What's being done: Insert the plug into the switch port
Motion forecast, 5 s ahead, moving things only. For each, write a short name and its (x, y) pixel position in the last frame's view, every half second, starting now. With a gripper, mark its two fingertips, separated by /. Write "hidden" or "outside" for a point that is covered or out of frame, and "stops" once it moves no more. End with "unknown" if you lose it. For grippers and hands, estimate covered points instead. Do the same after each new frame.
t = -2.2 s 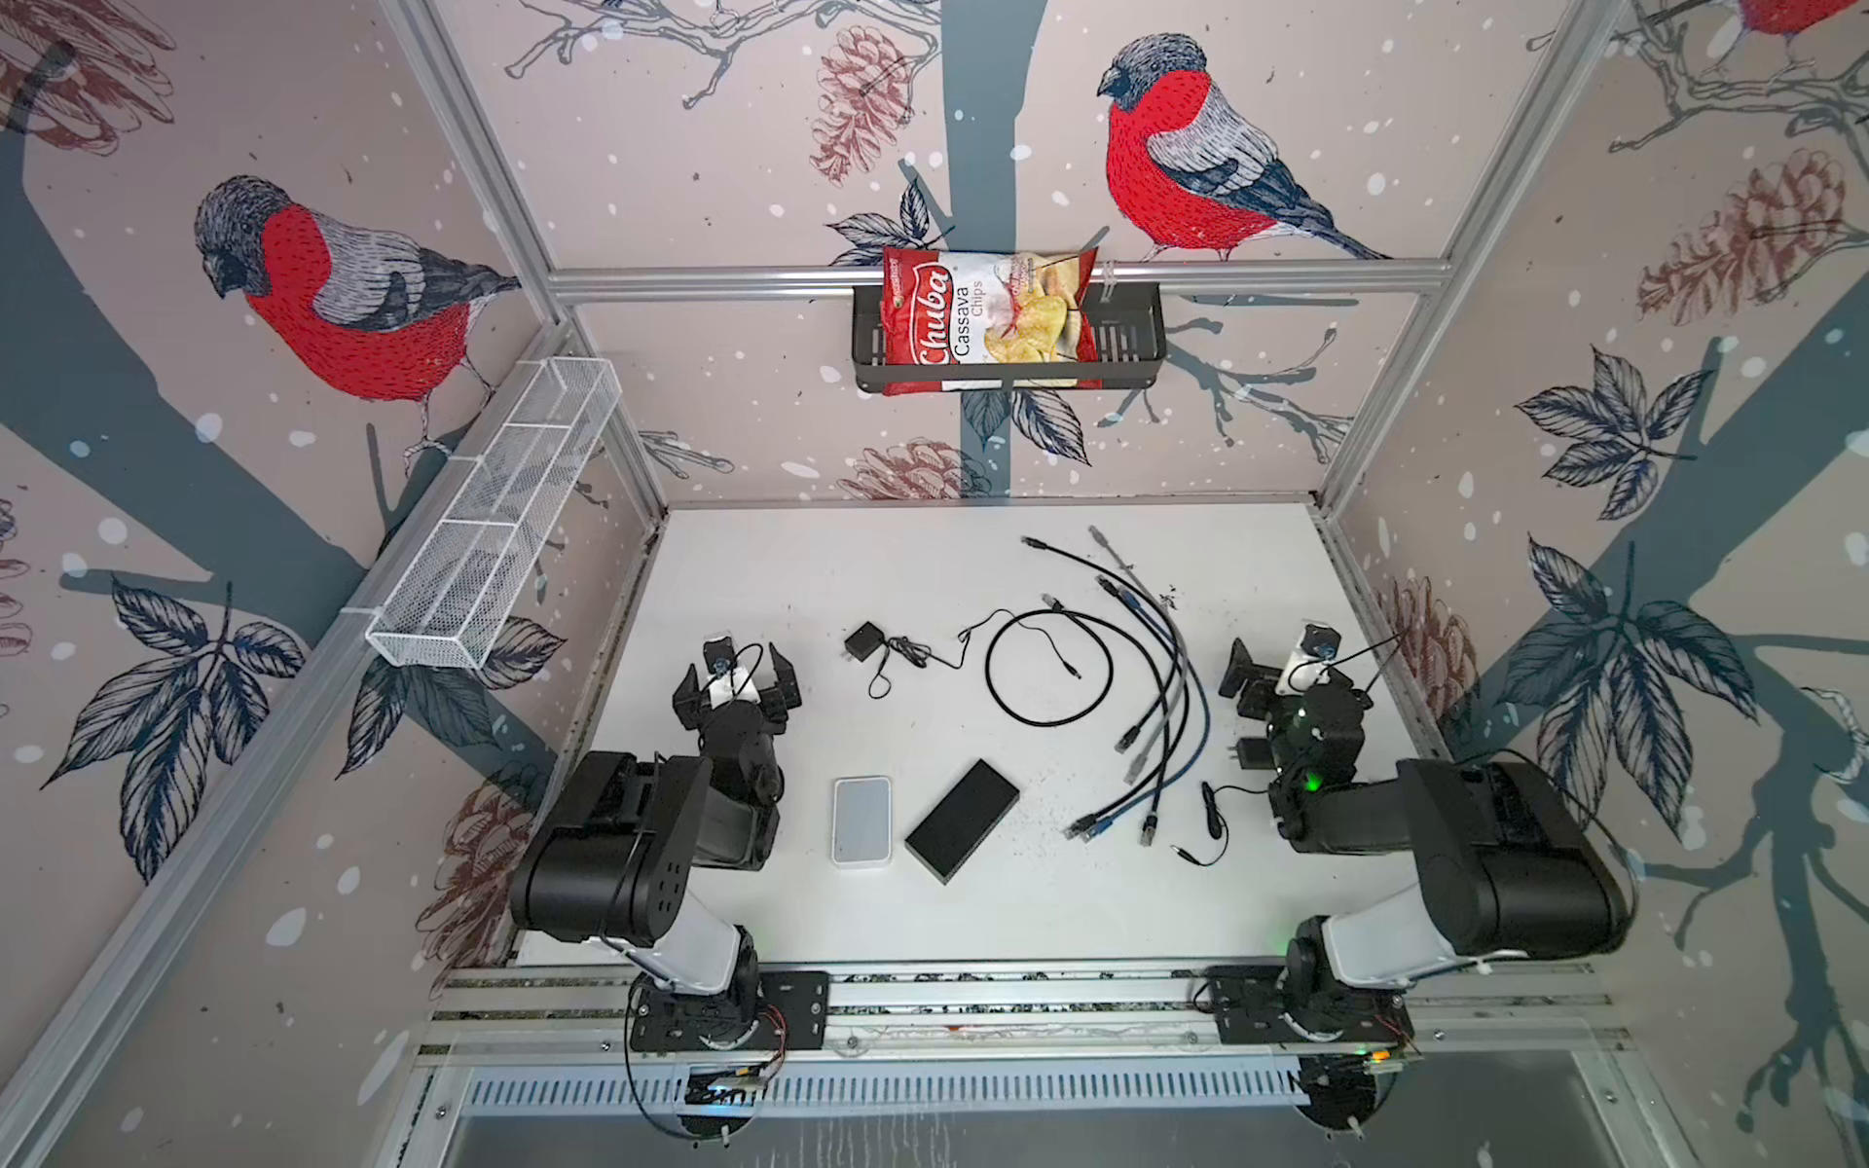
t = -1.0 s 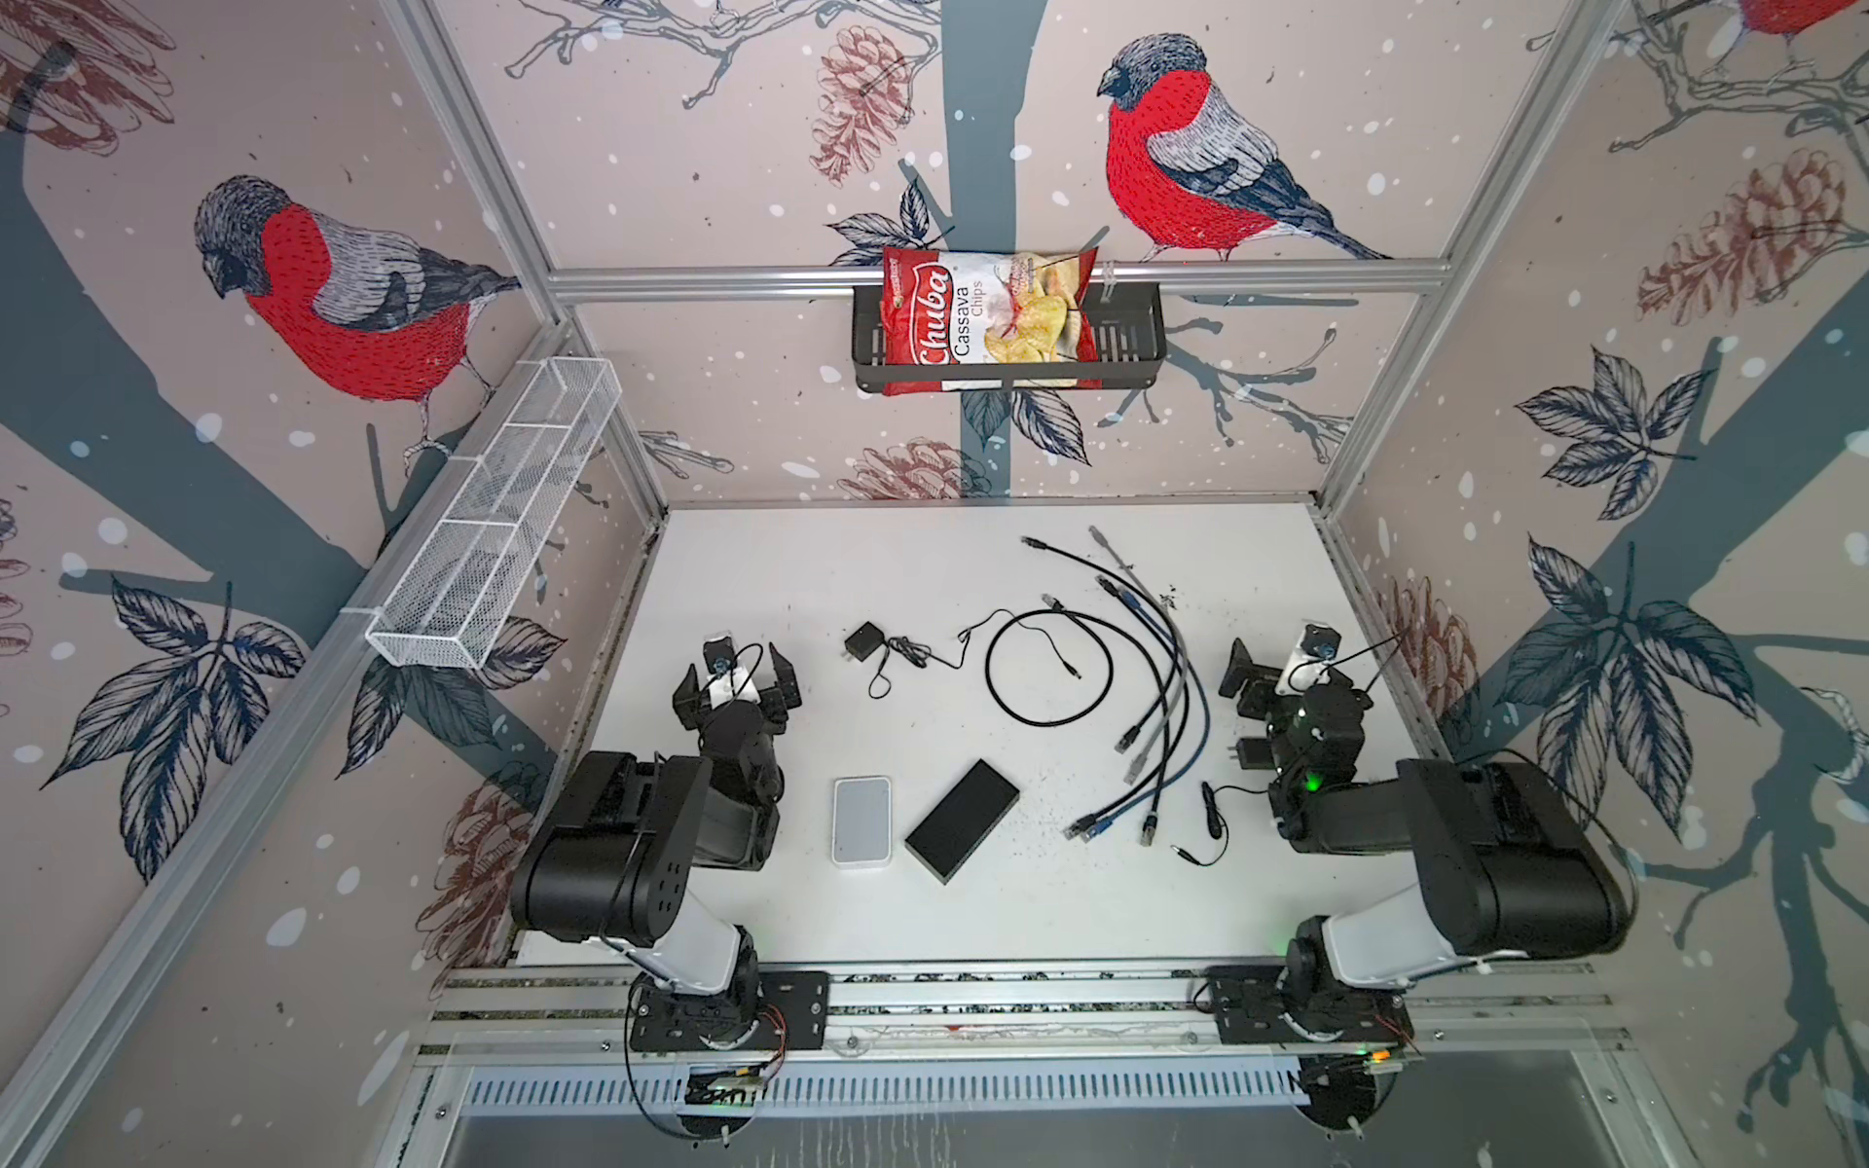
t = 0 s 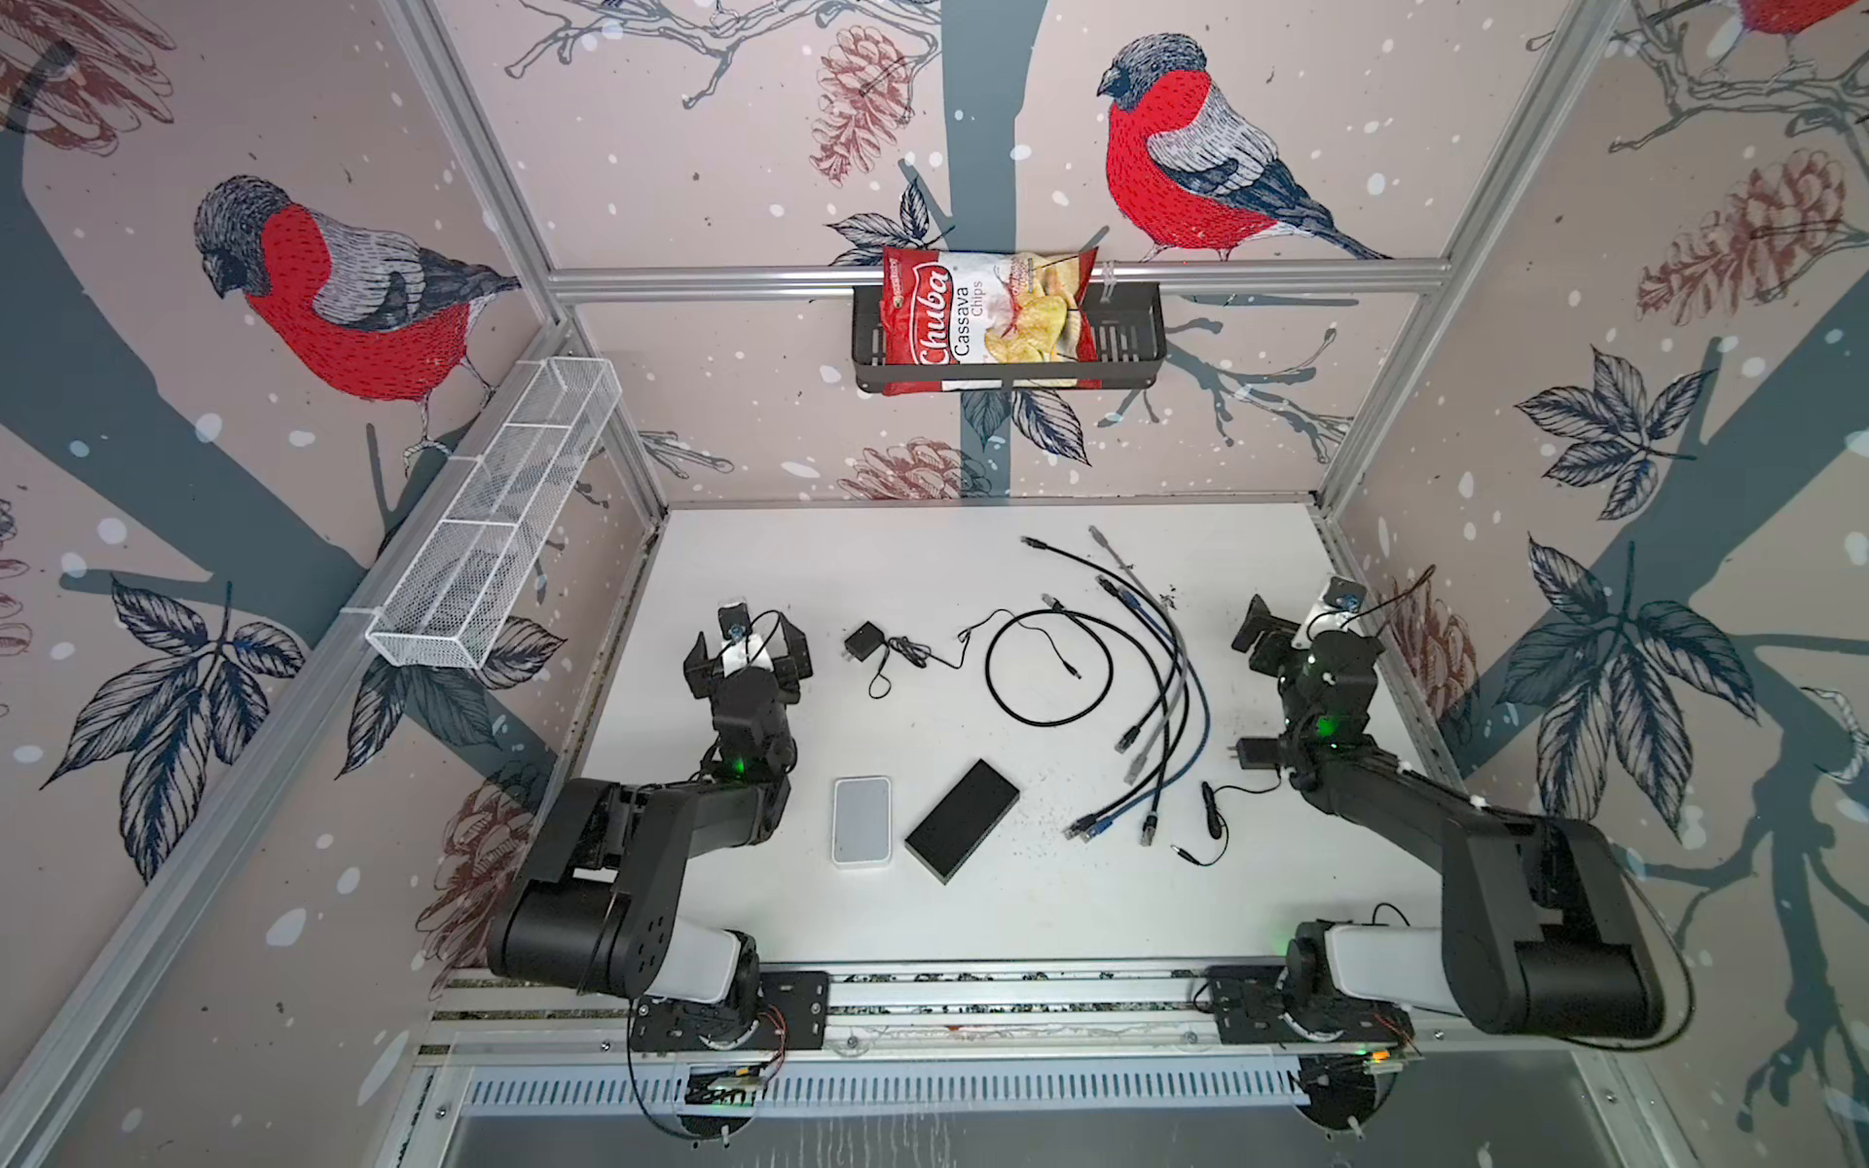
robot's left gripper: (703, 636)/(776, 617) (729, 634)/(802, 618) (804, 664)/(872, 660) (822, 679)/(889, 680) (830, 676)/(896, 678) (832, 672)/(898, 676) (839, 672)/(905, 678) (869, 681)/(932, 696) (940, 696)/(988, 716) (977, 666)/(1012, 681) (993, 669)/(1013, 677)
robot's right gripper: (1257, 601)/(1328, 622) (1212, 603)/(1272, 619) (1092, 631)/(1136, 629) (1065, 649)/(1086, 645) (1063, 660)/(1073, 657) (1064, 663)/(1074, 660) (1068, 668)/(1069, 668) (1033, 658)/(1035, 658) (1011, 645)/(1012, 645) stops

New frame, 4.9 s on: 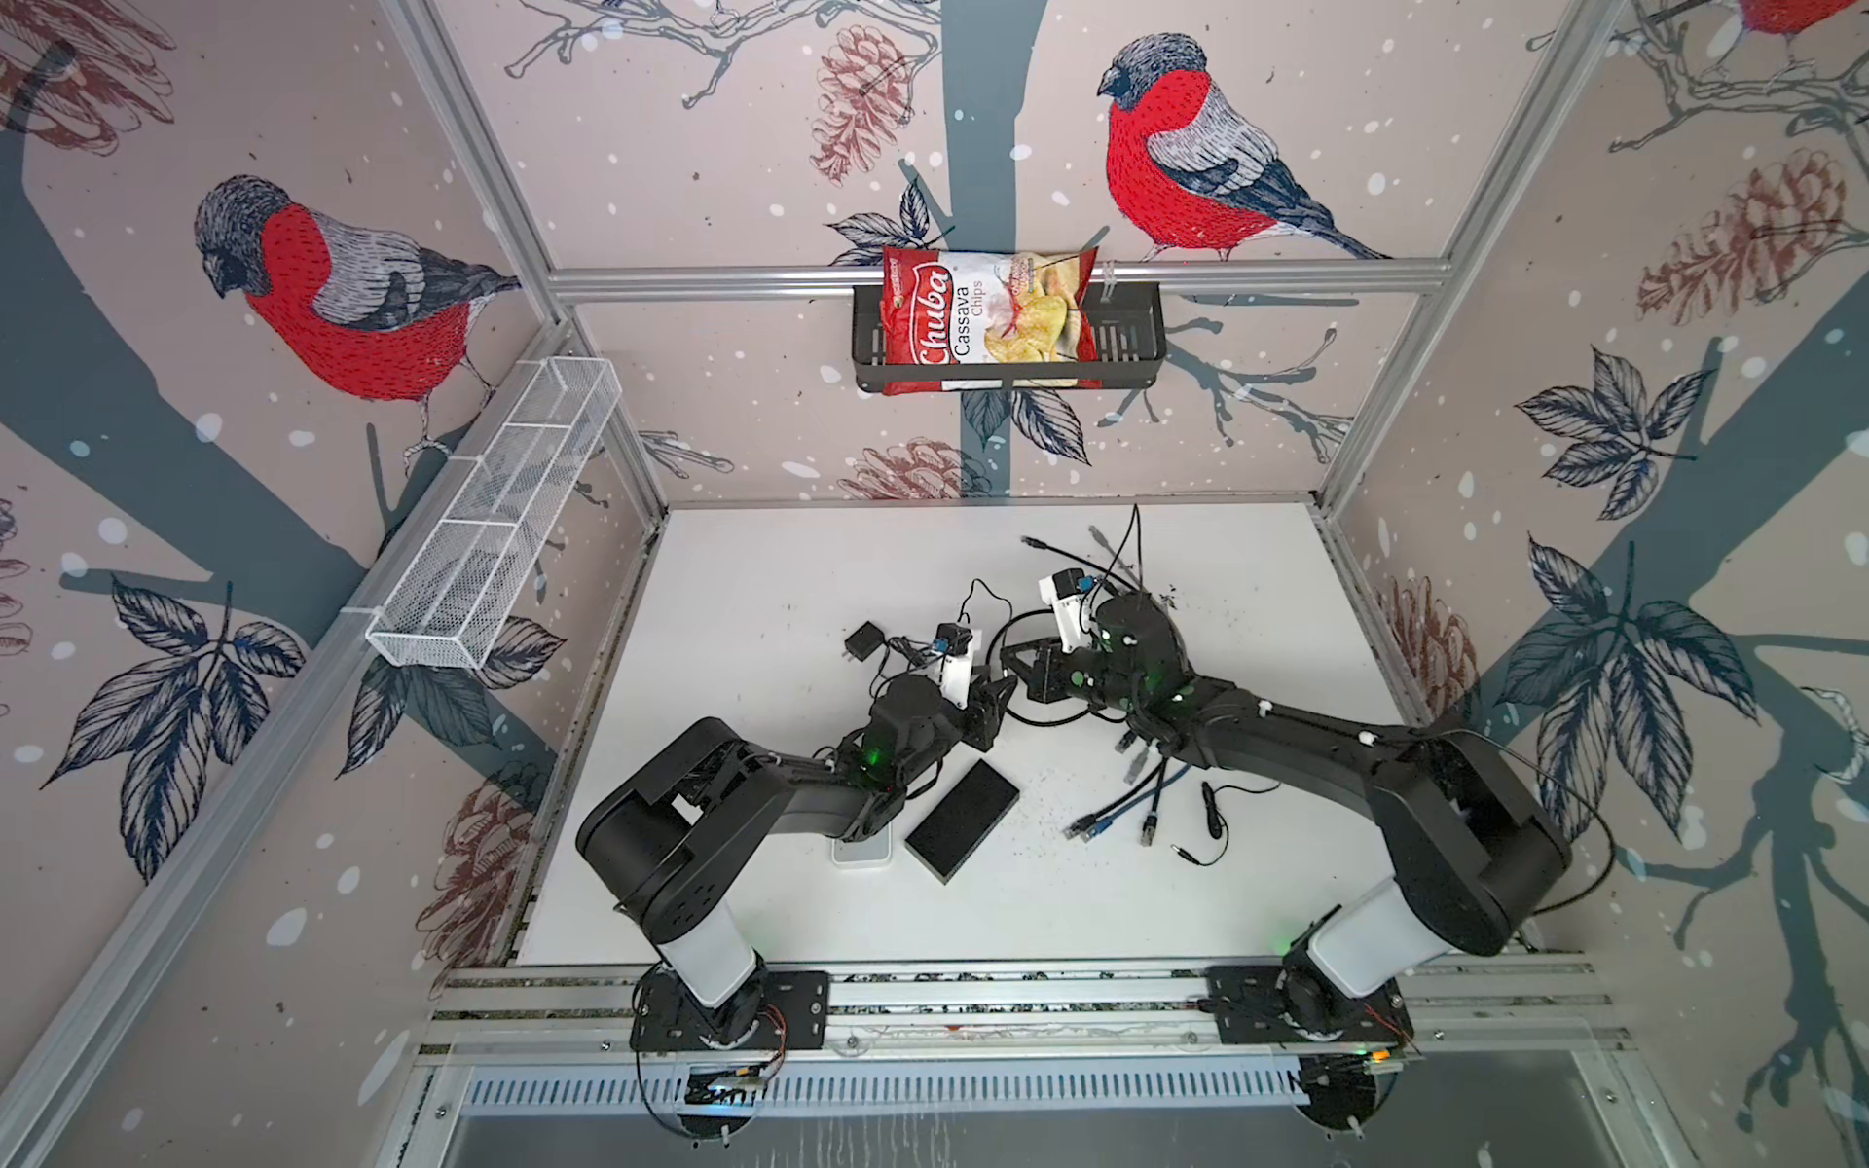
robot's left gripper: (990, 669)/(1014, 679) (1008, 670)/(1013, 672) (1008, 671)/(1011, 672) (1008, 672)/(1011, 673) (963, 655)/(1022, 680) (933, 658)/(997, 682) (931, 729)/(998, 757) (927, 784)/(992, 819) (934, 799)/(993, 837) (943, 805)/(984, 834) (955, 747)/(1000, 770)
robot's right gripper: (1002, 653)/(1004, 653) (1002, 653)/(1003, 653) (996, 648)/(1006, 646) (997, 651)/(1003, 651) (1000, 650)/(1001, 649) (1022, 638)/(1024, 638) (1055, 639)/(1058, 639) (1057, 654)/(1060, 654) stops

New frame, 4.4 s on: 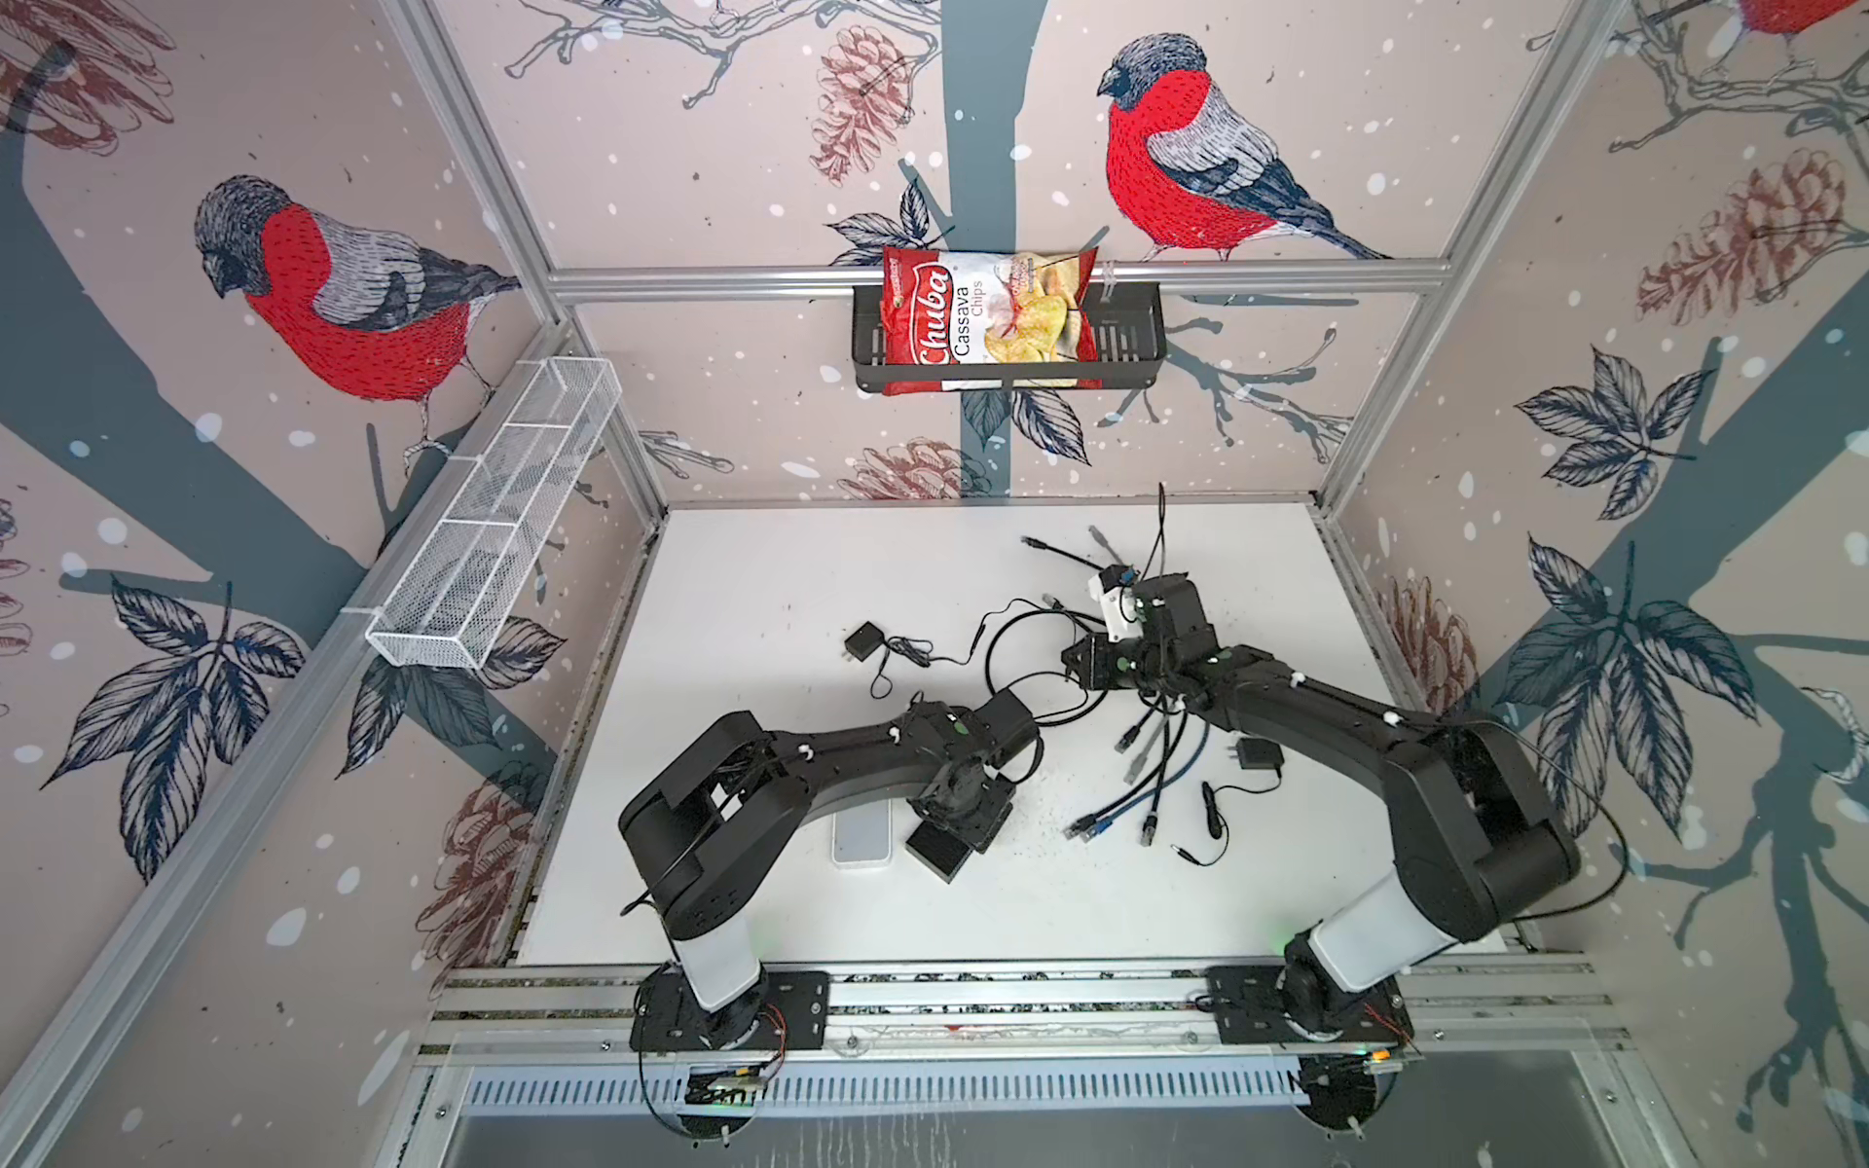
black network switch: (961, 818) (966, 788) (971, 759) (972, 741) (968, 733) (946, 733) (937, 739) stops
robot's left gripper: (943, 806)/(984, 834) (953, 761)/(997, 786) (952, 724)/(997, 745) (952, 709)/(997, 734) (949, 701)/(994, 728) (925, 699)/(973, 723) (918, 706)/(966, 729) stops
robot's right gripper: (1064, 656)/(1067, 656) (1065, 653)/(1068, 653) (1064, 629)/(1066, 629) (1032, 617)/(1035, 616) (1020, 617)/(1024, 615) (1022, 659)/(1034, 658) (1004, 713)/(1020, 713) (997, 719)/(1013, 720) (1004, 706)/(1017, 707) (1025, 704)/(1029, 704) (1022, 687)/(1024, 687)

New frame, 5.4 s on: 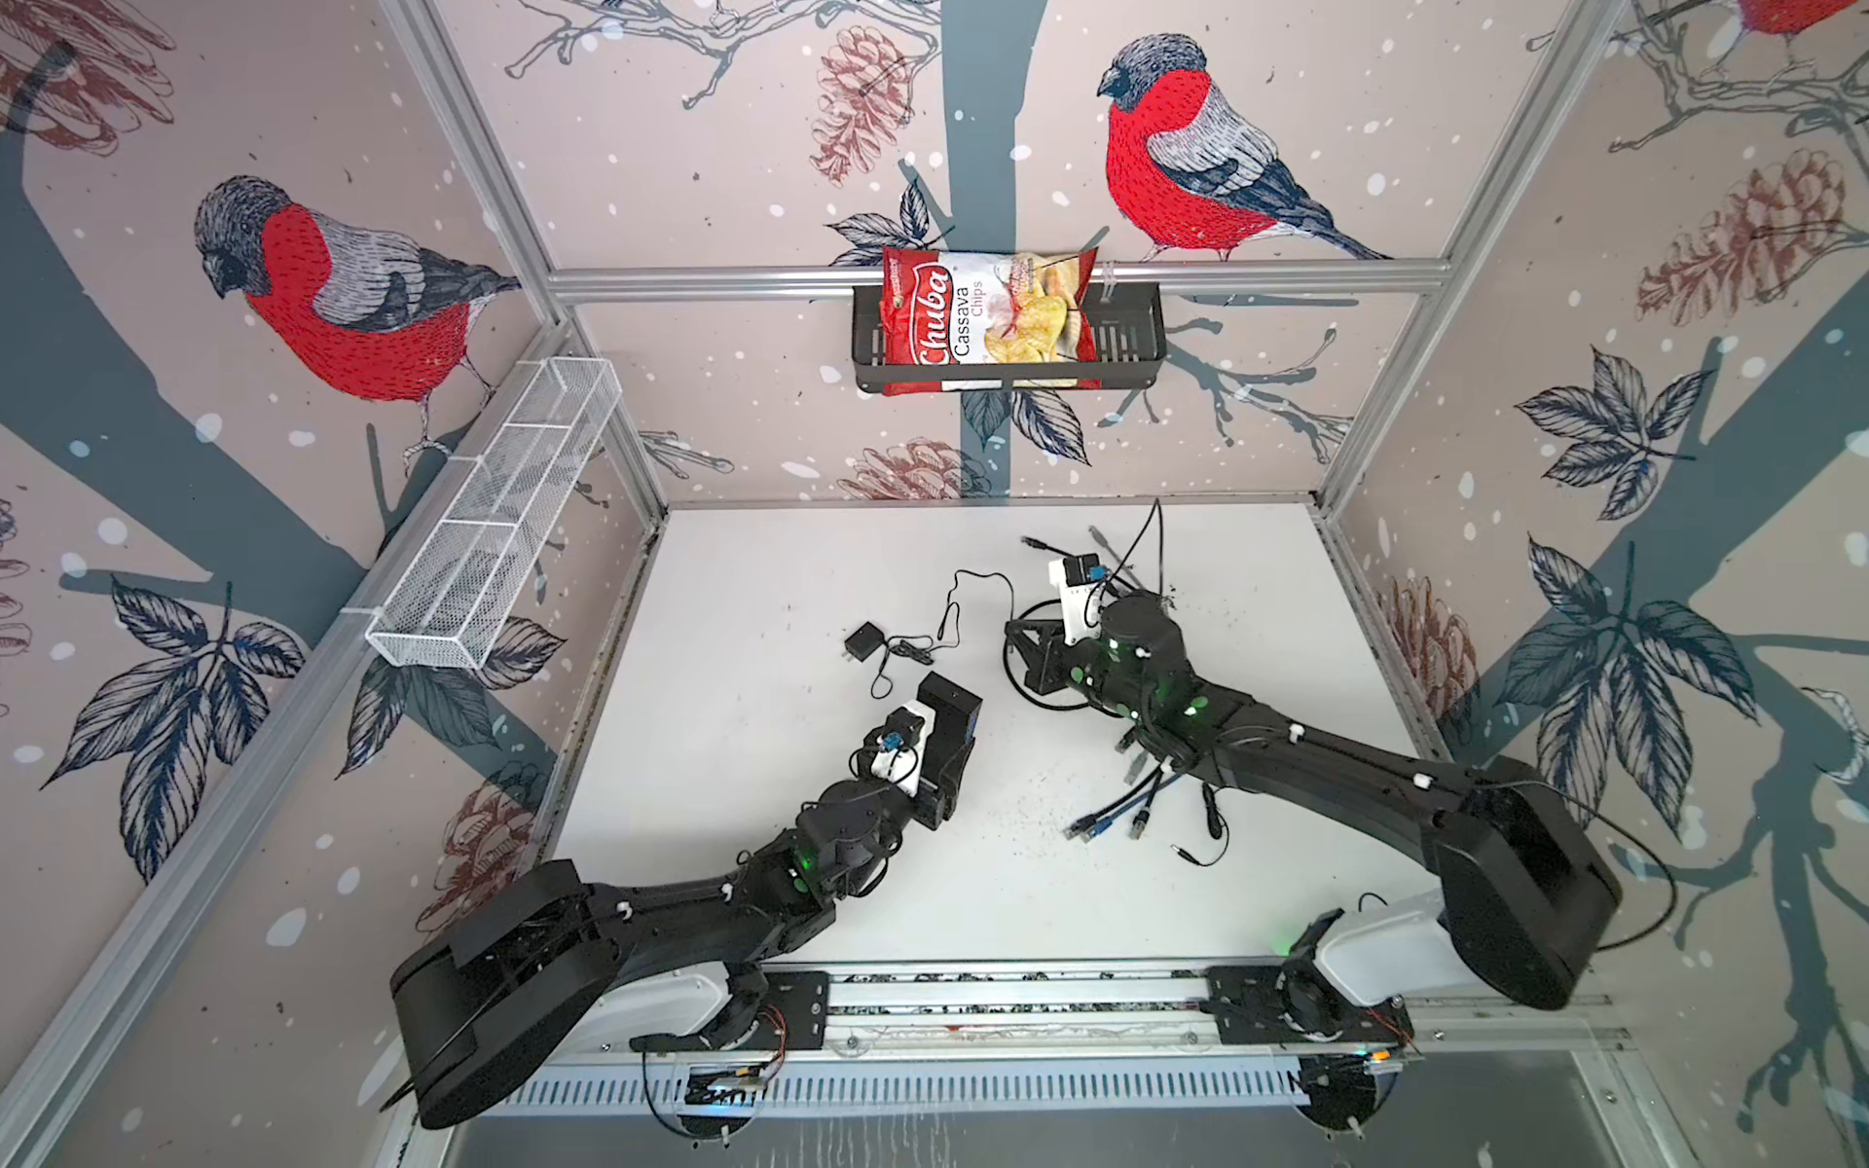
black network switch: (940, 748) (955, 750) (961, 739) (961, 739) (955, 739) (953, 735) (950, 732) (943, 727) (946, 712) (958, 710) (954, 729)
robot's right gripper: (1009, 626)/(1010, 625) (993, 642)/(995, 641) (978, 671)/(979, 669) (967, 666)/(968, 664) (974, 670)/(975, 668) (970, 668)/(971, 666) (967, 672)/(969, 670) (960, 669)/(961, 667) (964, 650)/(966, 649) (1013, 629)/(1050, 616) (1093, 609)/(1146, 612)

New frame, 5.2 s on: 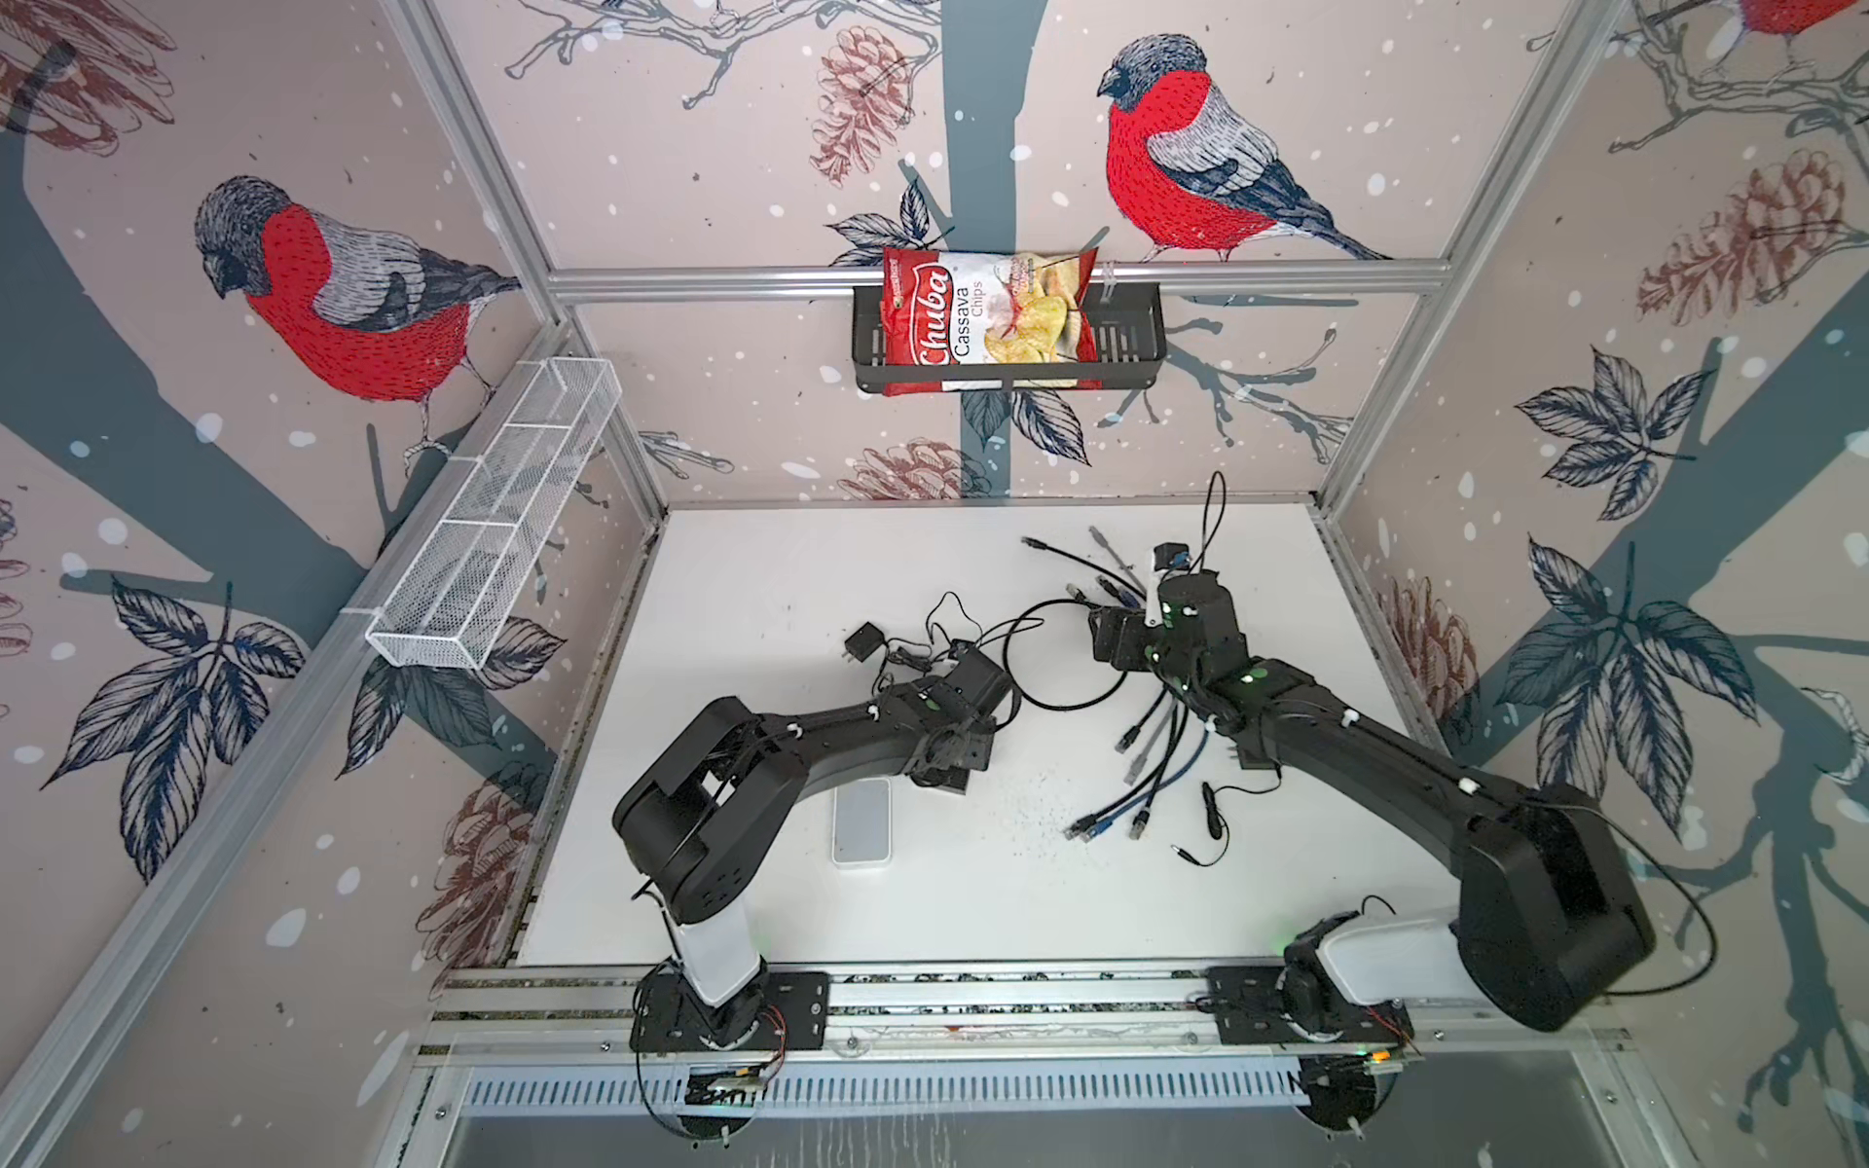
robot's left gripper: (930, 728)/(976, 737) (927, 732)/(979, 743) (927, 706)/(993, 720) (933, 686)/(1000, 703) (949, 683)/(1014, 708) (973, 675)/(1037, 708) (965, 672)/(1029, 707) (971, 664)/(1034, 703) (980, 677)/(1038, 723) (1000, 681)/(1052, 734) (1018, 679)/(1067, 734)
robot's right gripper: (1093, 615)/(1147, 619) (1092, 633)/(1145, 636) (1091, 625)/(1144, 630) (1084, 623)/(1136, 630) (1104, 639)/(1155, 650) (1144, 675)/(1178, 685) (1143, 684)/(1172, 693) (1144, 684)/(1167, 693) (1144, 682)/(1159, 688) (1149, 688)/(1152, 689) (1149, 671)/(1151, 672)

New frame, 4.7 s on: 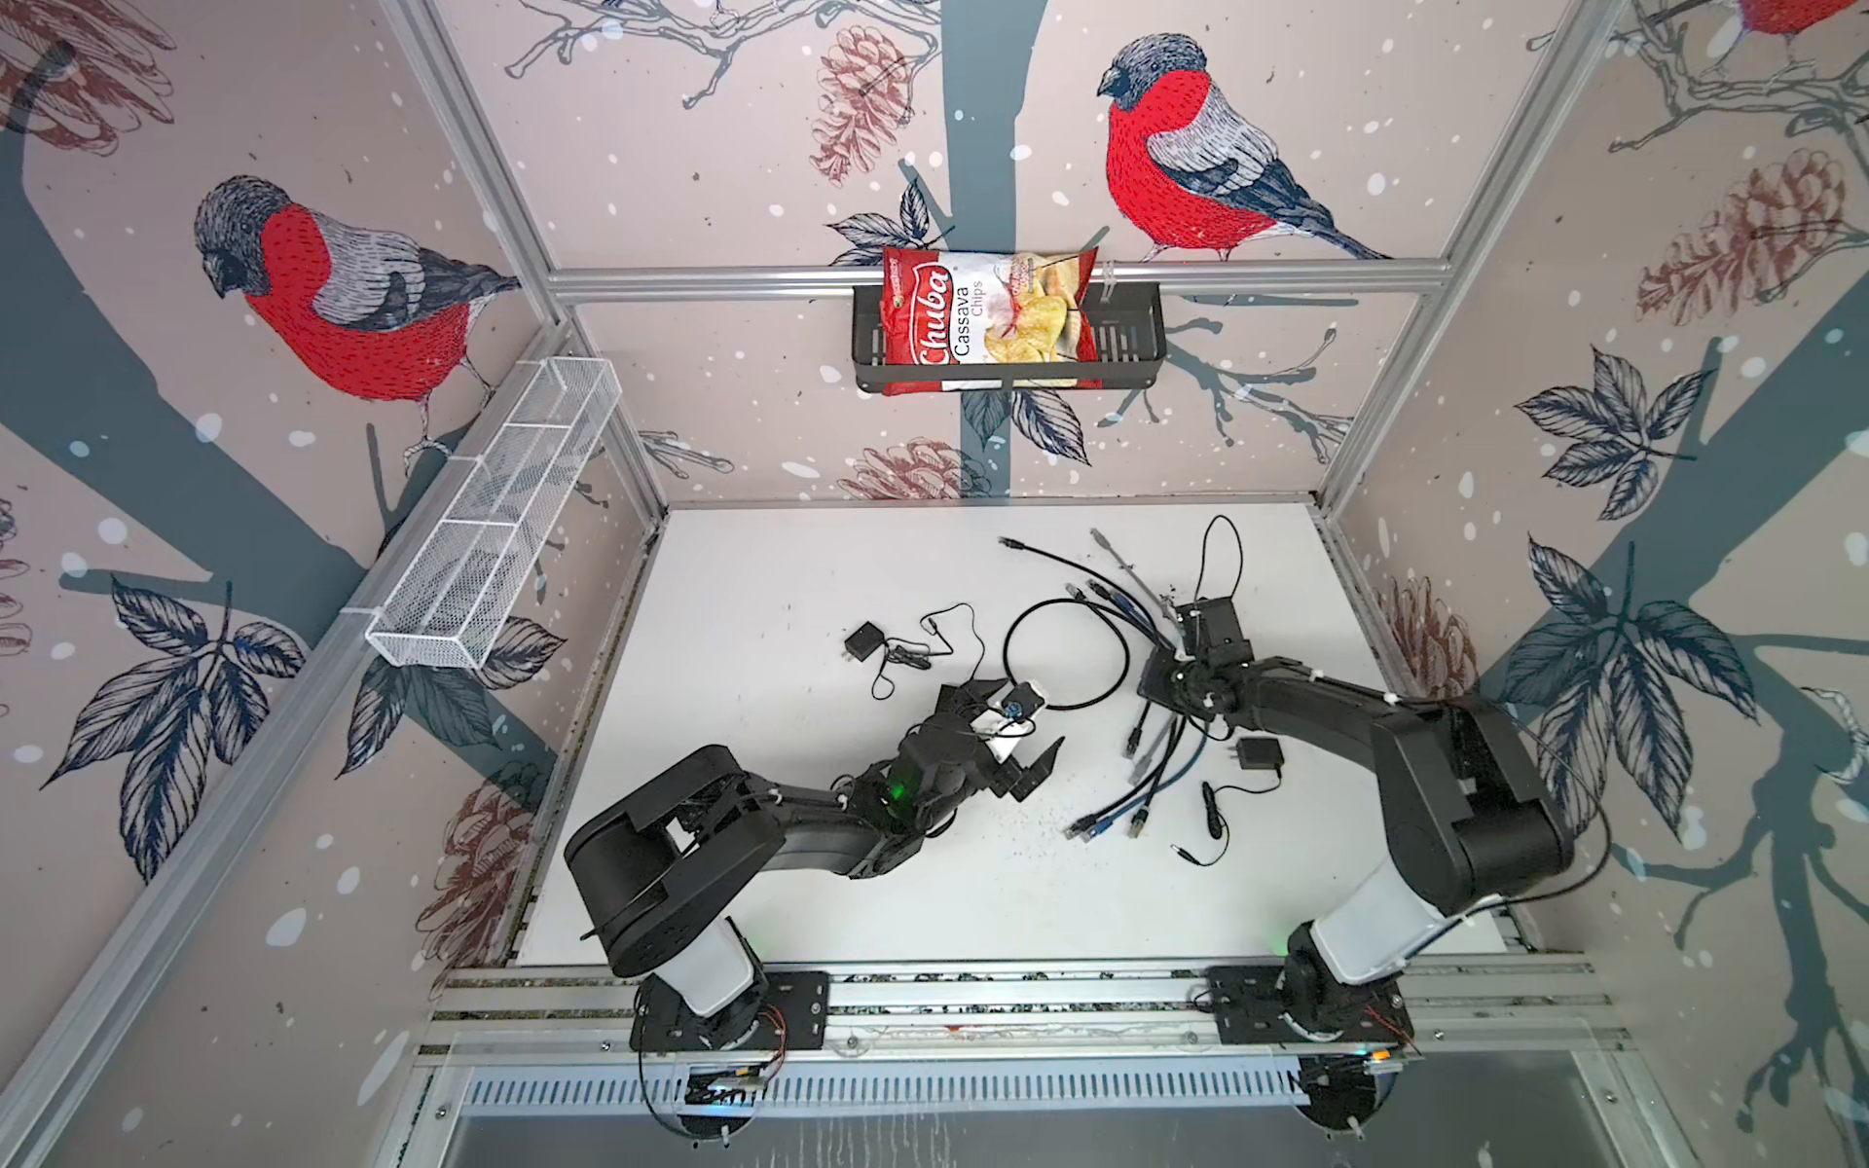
black ethernet cable: (1130, 628) (1124, 622) (1123, 619) (1125, 620) (1127, 622) (1127, 623) (1127, 625) (1142, 639) (1147, 652) (1151, 664) (1151, 672)
robot's left gripper: (1008, 681)/(1058, 735) (1025, 682)/(1072, 736) (1033, 682)/(1077, 737) (1051, 685)/(1091, 740) (1100, 703)/(1131, 754) (1119, 716)/(1136, 743) (1121, 719)/(1126, 726) (1091, 737)/(1095, 745) (1066, 742)/(1069, 750) (1044, 746)/(1046, 755) (1045, 752)/(1047, 762)
robot's right gripper: (1150, 681)/(1152, 682) (1149, 661)/(1151, 663) (1151, 664)/(1153, 665) (1156, 658)/(1159, 659) (1157, 661)/(1159, 663) (1157, 662)/(1159, 663) (1160, 662)/(1162, 663) (1160, 639)/(1190, 646) (1126, 659)/(1156, 632) (1091, 757)/(1102, 714) (1068, 769)/(1071, 740)

